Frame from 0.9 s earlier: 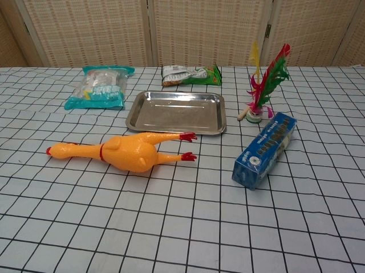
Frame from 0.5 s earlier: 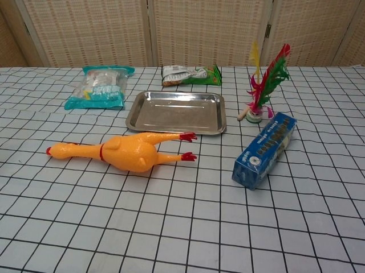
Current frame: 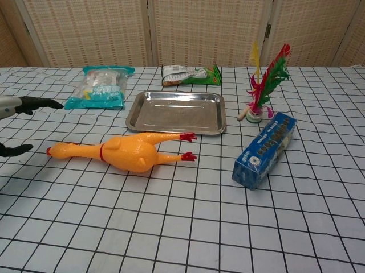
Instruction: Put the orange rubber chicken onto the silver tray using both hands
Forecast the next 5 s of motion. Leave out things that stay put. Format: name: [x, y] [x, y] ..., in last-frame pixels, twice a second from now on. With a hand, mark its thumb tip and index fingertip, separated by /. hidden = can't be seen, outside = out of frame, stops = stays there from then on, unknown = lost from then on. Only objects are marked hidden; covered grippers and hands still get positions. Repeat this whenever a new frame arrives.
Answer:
orange rubber chicken: [123, 152] [123, 152] [123, 150] [122, 138] [125, 122] [129, 117] [130, 112] [137, 113] [139, 115] [137, 113] [135, 114]
left robot hand: [33, 146]/[63, 107] [78, 166]/[111, 131] [95, 162]/[116, 134] [104, 149]/[117, 123] [108, 135]/[121, 107] [111, 129]/[126, 101] [112, 123]/[126, 95] [118, 123]/[133, 95] [118, 122]/[135, 96] [115, 120]/[131, 94] [114, 120]/[129, 96]
right robot hand: outside outside outside outside outside [267, 105]/[227, 50] [201, 119]/[171, 72] [180, 129]/[163, 90] [171, 133]/[158, 96] [170, 131]/[159, 94] [176, 128]/[155, 86]

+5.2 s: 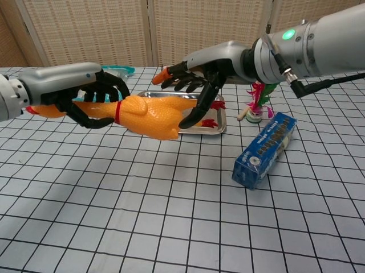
orange rubber chicken: [135, 114] [138, 111] [137, 108] [133, 107] [126, 97] [145, 90] [169, 92] [180, 100] [182, 107] stops
left robot hand: [114, 120]/[129, 97] [116, 115]/[132, 93] [115, 114]/[129, 92] [112, 111]/[126, 91] [109, 101]/[121, 81] [130, 94]/[138, 77] [155, 97]/[161, 82] [166, 99]/[174, 77] [135, 94]/[149, 56] [89, 89]/[107, 43] outside
right robot hand: [180, 126]/[153, 82] [173, 122]/[159, 94] [171, 118]/[161, 90] [180, 113]/[163, 90] [224, 75]/[203, 26] [280, 36]/[269, 0] [310, 29]/[301, 0] [320, 28]/[311, 0] [326, 23]/[319, 0] outside outside

